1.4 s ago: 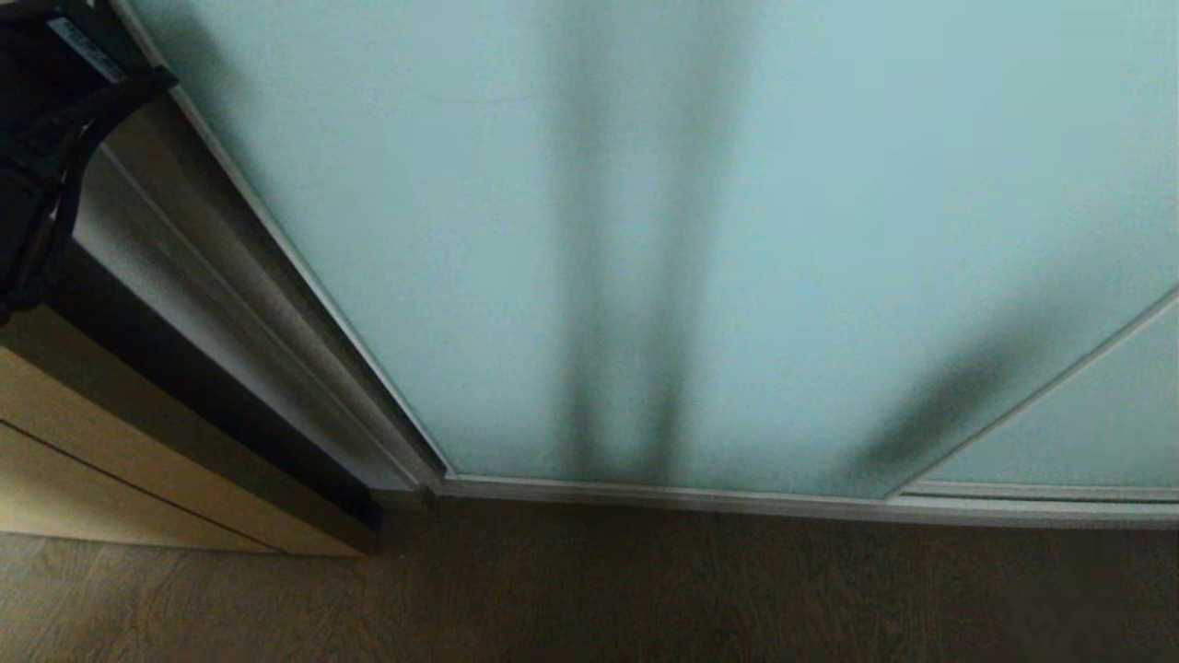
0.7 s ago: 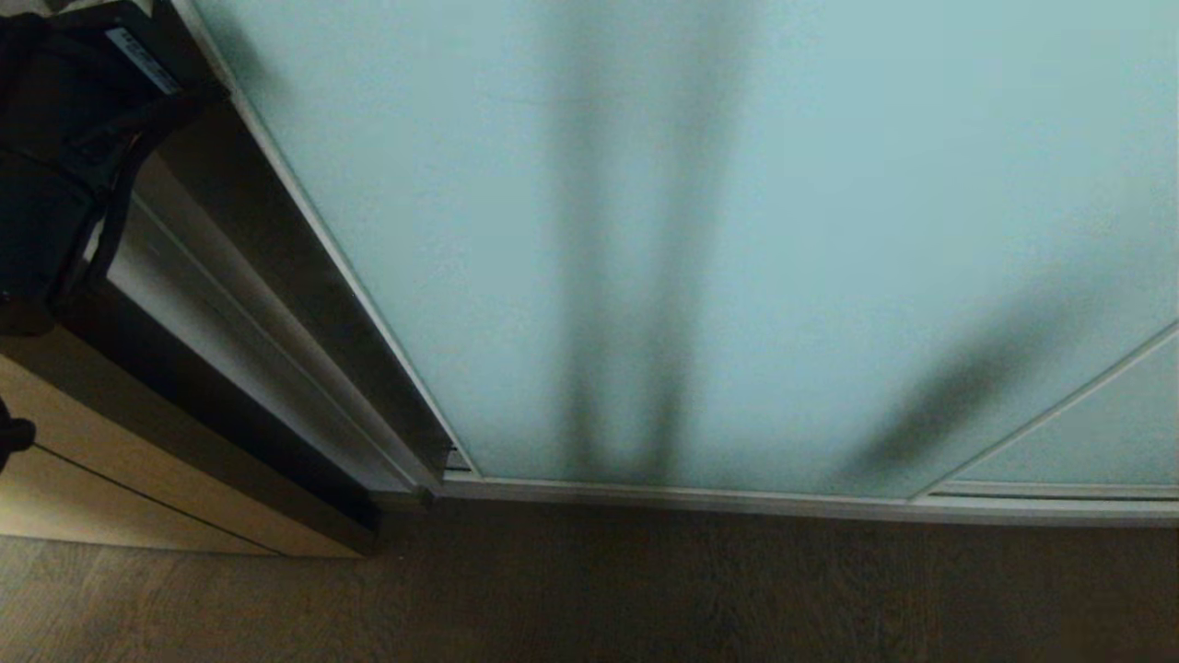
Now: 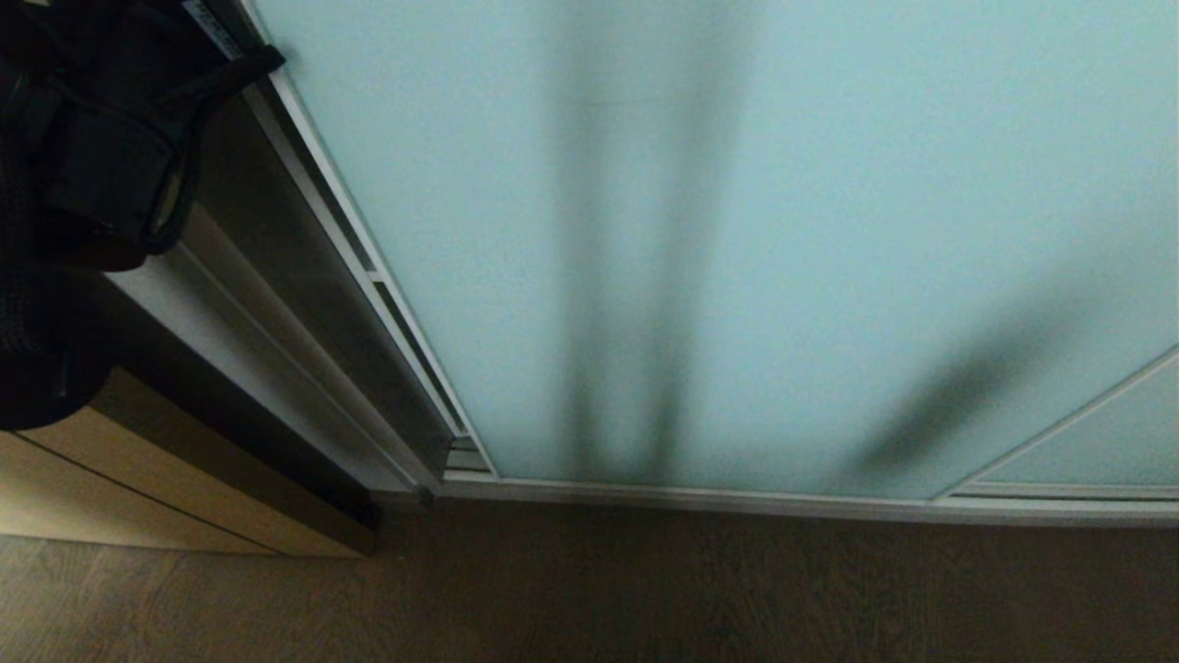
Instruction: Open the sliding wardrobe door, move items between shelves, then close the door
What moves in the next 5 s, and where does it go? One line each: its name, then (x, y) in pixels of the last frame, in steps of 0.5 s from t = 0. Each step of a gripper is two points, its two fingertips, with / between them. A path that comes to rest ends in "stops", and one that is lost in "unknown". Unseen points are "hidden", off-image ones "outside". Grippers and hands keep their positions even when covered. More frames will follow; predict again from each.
frosted glass sliding door: (764, 210) (823, 217) (882, 224) (941, 234) (990, 247) (1025, 261) (1055, 277) (1082, 295) (1100, 309) (1114, 322) (1127, 335)
robot's left gripper: outside outside outside outside (308, 40)/(310, 39) (148, 268)/(150, 267) outside outside outside outside outside

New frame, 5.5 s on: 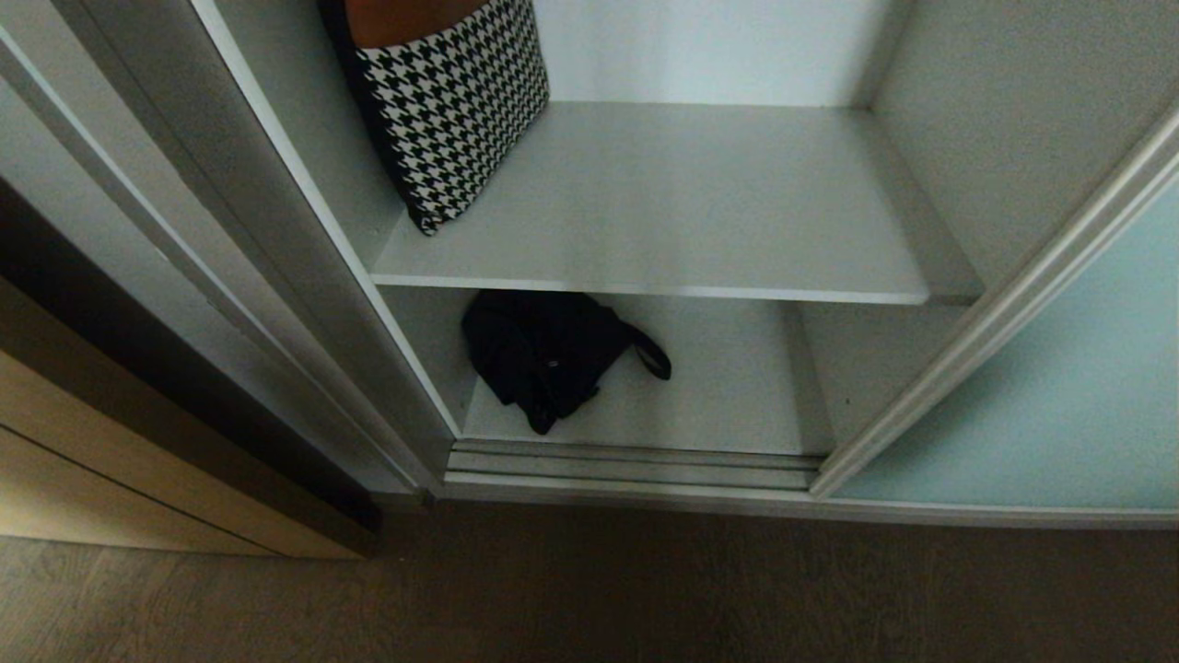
frosted glass sliding door: (1137, 344) (1139, 349) (1140, 358) (1142, 367) (1142, 373) stops
black backpack: (545, 343) (544, 335) (541, 314) (537, 293) (531, 262) (525, 237) stops
robot's left gripper: outside outside outside outside outside outside outside outside (10, 556)/(12, 556) (266, 503)/(267, 503) (371, 521)/(373, 521)

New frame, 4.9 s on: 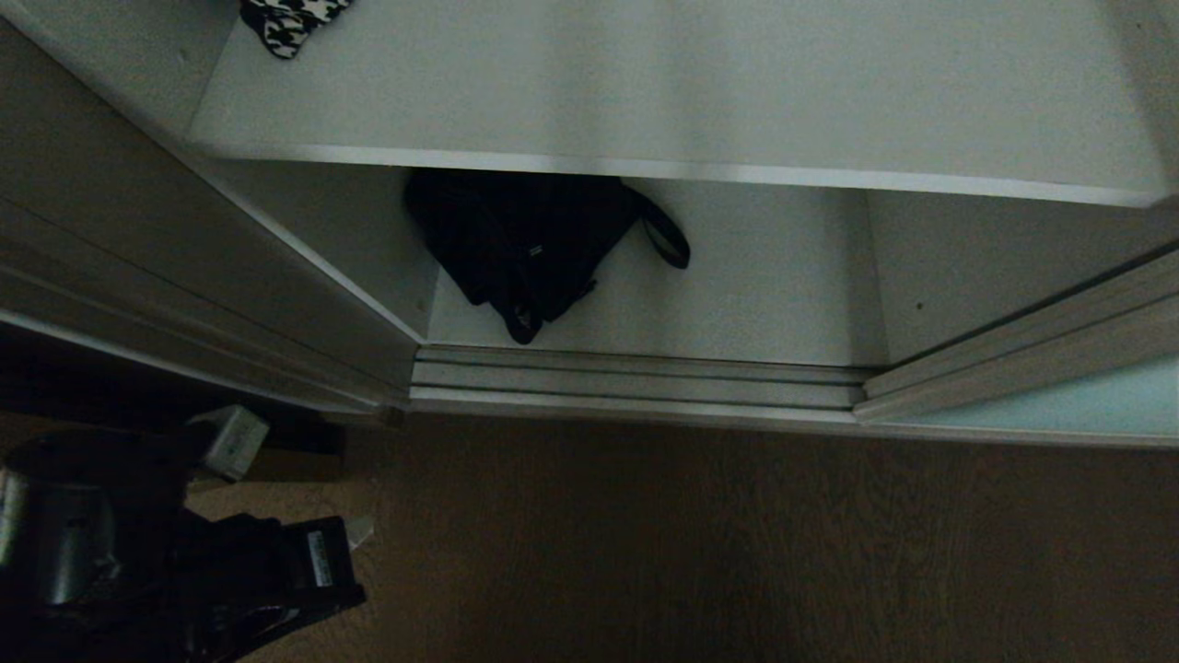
robot's left gripper: (361, 522)/(363, 522) (427, 469)/(428, 468) (487, 404)/(492, 402) (487, 377)/(530, 358) (481, 342)/(535, 318) (501, 323)/(559, 304) (518, 305)/(577, 294) (515, 285)/(573, 275) (521, 295)/(575, 287) (536, 296)/(549, 295) (540, 299)/(541, 299)

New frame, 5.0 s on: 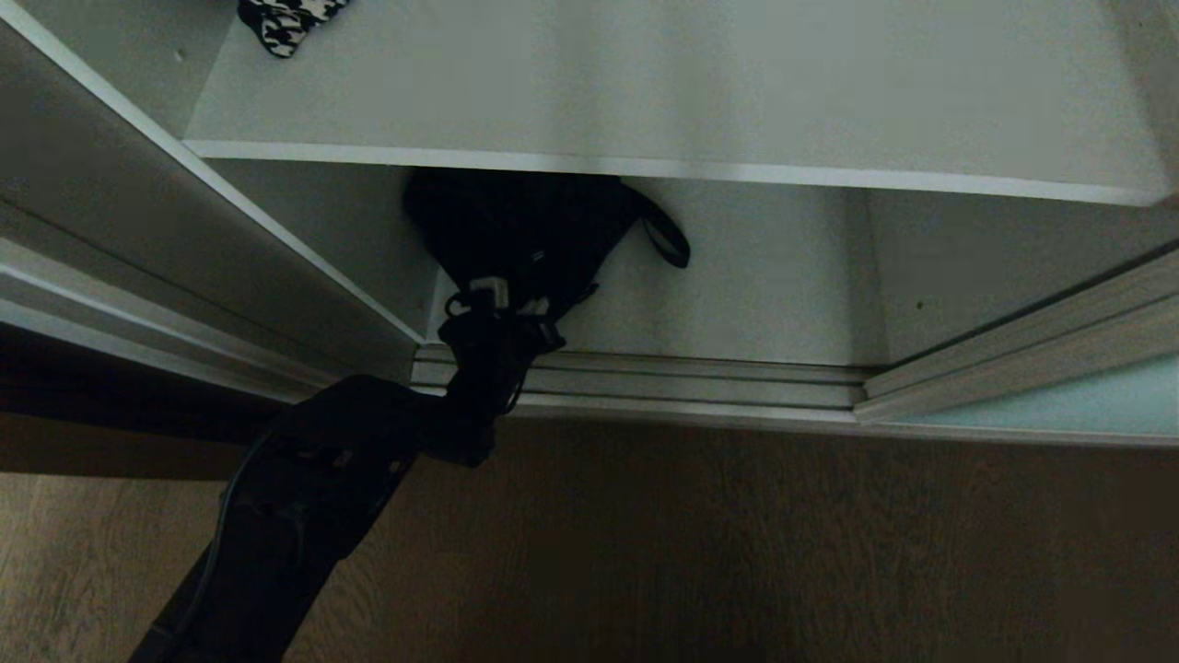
robot's left gripper: (540, 299)/(541, 299) (534, 284)/(535, 284) (540, 305)/(541, 305) (532, 297)/(533, 297) (522, 274)/(523, 273) (529, 300)/(530, 299) (521, 326)/(549, 315) (521, 321)/(568, 307) (535, 302)/(590, 292) (562, 306)/(587, 304) (562, 297)/(564, 296)

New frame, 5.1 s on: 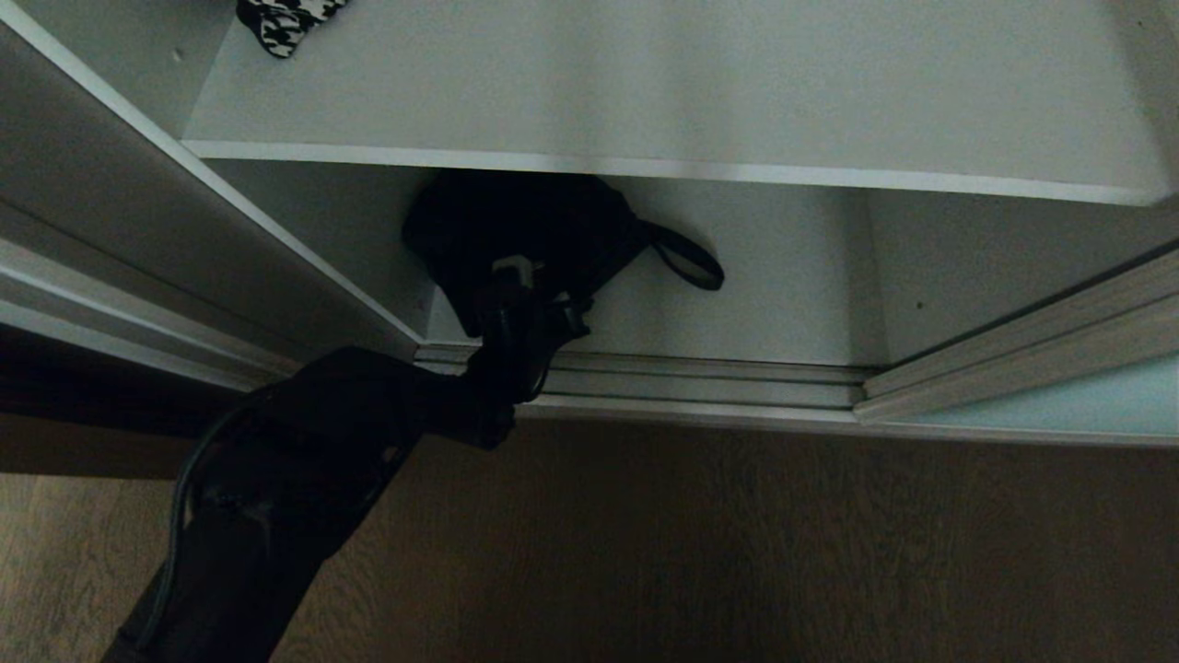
black backpack: (523, 241) (513, 248) (505, 257) (496, 269) (470, 298) (412, 336) (351, 381) (297, 424) (251, 450) (250, 447) (257, 440)
robot's left gripper: (558, 294)/(560, 294) (537, 288)/(539, 288) (515, 289)/(518, 288) (486, 291)/(490, 290) (437, 296)/(441, 296) (346, 300)/(351, 299) (220, 365)/(225, 365) (92, 357)/(99, 357) (14, 370)/(21, 369) (27, 357)/(34, 357) (23, 351)/(30, 351)

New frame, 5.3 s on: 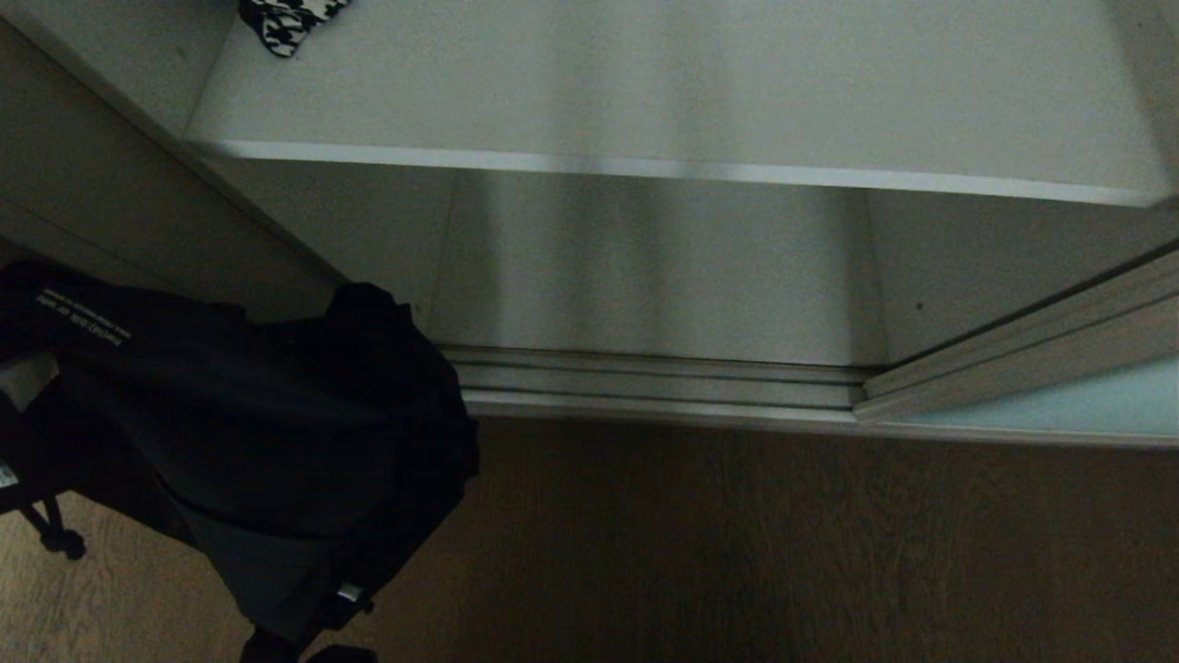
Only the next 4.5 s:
frosted glass sliding door: (1142, 378) (1142, 376) (1142, 373) (1142, 367) (1141, 356) (1139, 348) stops
black backpack: (252, 442) (250, 446) (247, 450) (237, 460) (224, 469) (220, 467) (225, 454) (225, 413) (216, 357) (202, 309)
robot's left gripper: (21, 353)/(28, 353) (21, 360)/(28, 359) (27, 365)/(34, 365) (43, 391)/(50, 391) (34, 419)/(41, 418) (31, 385)/(38, 385) (37, 365)/(44, 365) (11, 316)/(18, 316) outside outside

